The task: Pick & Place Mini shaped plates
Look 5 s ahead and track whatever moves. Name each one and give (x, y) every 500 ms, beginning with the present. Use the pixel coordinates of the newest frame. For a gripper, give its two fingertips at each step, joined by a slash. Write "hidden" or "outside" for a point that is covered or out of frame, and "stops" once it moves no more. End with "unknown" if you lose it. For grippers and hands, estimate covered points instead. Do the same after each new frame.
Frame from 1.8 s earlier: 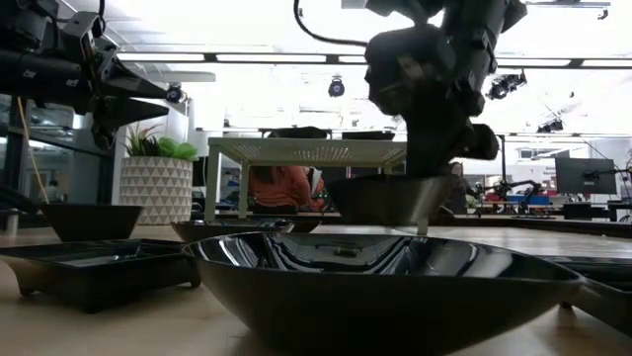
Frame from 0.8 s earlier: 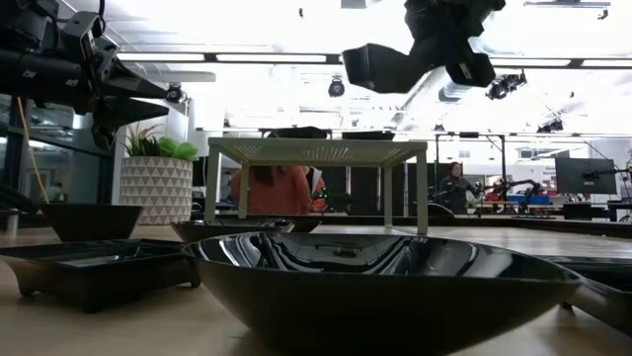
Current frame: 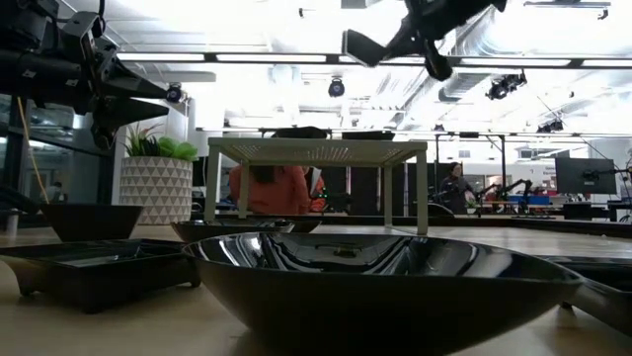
black square bowl: (366, 48) (361, 82) (359, 111) (367, 120) (365, 124) (367, 126) (365, 127) (365, 129) (365, 133) stops
robot's right gripper: (376, 60)/(377, 60) (375, 83)/(375, 83) (381, 114)/(381, 114) (389, 123)/(389, 123) (383, 123)/(383, 123) (386, 126)/(386, 126) (384, 125)/(384, 125) (382, 131)/(382, 131) (381, 130)/(384, 131) (381, 128)/(386, 131) (399, 105)/(404, 108)

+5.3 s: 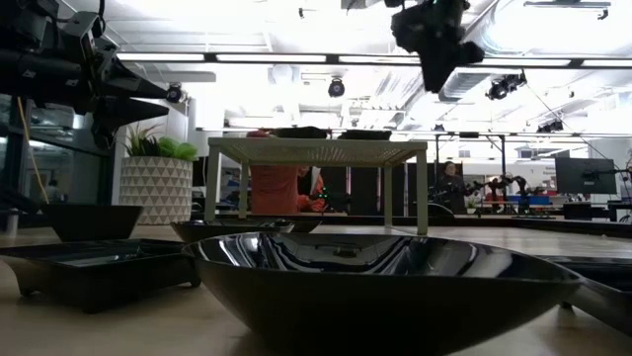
robot's right gripper: (430, 92)/(434, 94) (448, 65)/(451, 67) (470, 15)/(475, 21) (607, 39)/(612, 46) outside outside outside outside outside outside outside

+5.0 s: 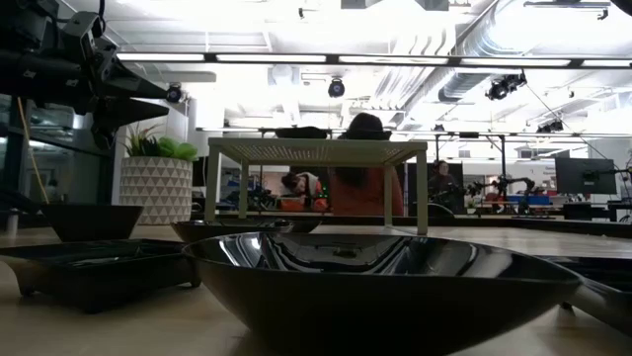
black shallow square plate: hidden hidden hidden hidden (526, 112) (447, 112) (377, 105) (362, 105) (362, 115) (361, 123) (361, 126)
robot's right gripper: outside outside outside outside (520, 104)/(521, 104) (451, 106)/(451, 107) (386, 105)/(387, 105) (379, 106)/(379, 106) (374, 120)/(374, 120) (374, 119)/(374, 119) (373, 127)/(373, 127)

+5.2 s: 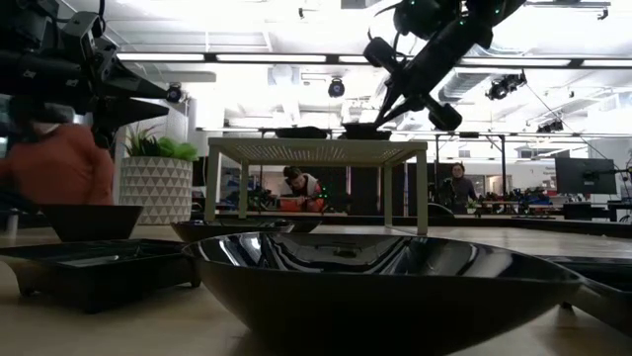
robot's right gripper: (373, 127)/(373, 127) (375, 129)/(375, 129) (374, 128)/(377, 131) (370, 124)/(374, 128) (379, 107)/(381, 109) (422, 87)/(424, 90) (560, 111)/(560, 114) outside outside outside/(611, 268) outside/(611, 284)

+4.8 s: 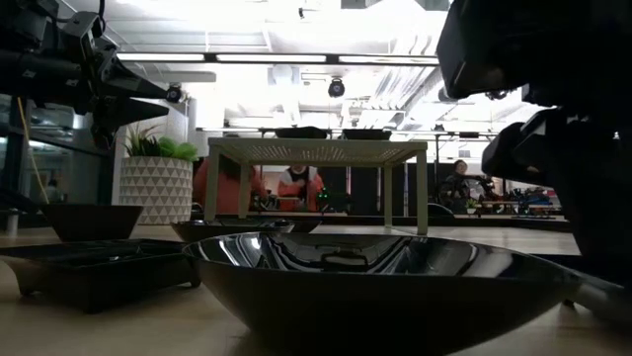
black shallow square plate: (620, 288) (621, 282) (622, 277) (612, 271) (594, 255) (559, 196) (457, 128) (411, 113) (365, 97) (358, 103) (361, 114)
robot's right gripper: outside/(609, 284) outside/(617, 284) outside outside (604, 226)/(604, 226) (582, 172)/(582, 172) (453, 98)/(453, 98) (388, 81)/(388, 81) (376, 85)/(376, 85) (373, 94)/(373, 94) (379, 107)/(379, 107)

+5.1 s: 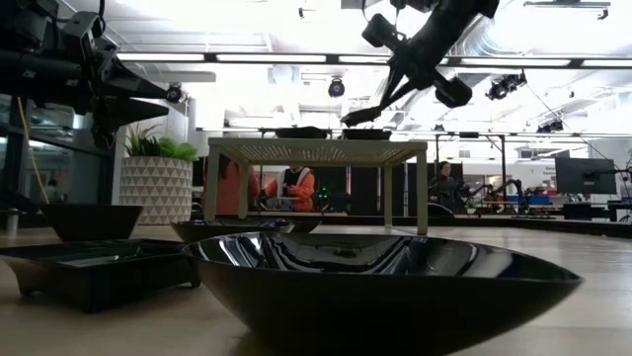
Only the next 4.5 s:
black shallow square plate: (361, 116) (360, 120) (359, 124) (358, 129) stops
robot's right gripper: (379, 110)/(379, 110) (373, 118)/(373, 118) (372, 121)/(373, 121) (374, 122)/(374, 122) (374, 122)/(374, 122) (372, 121)/(376, 124) (372, 109)/(381, 117) (386, 98)/(396, 107) (433, 84)/(442, 94) (443, 114)/(452, 129)

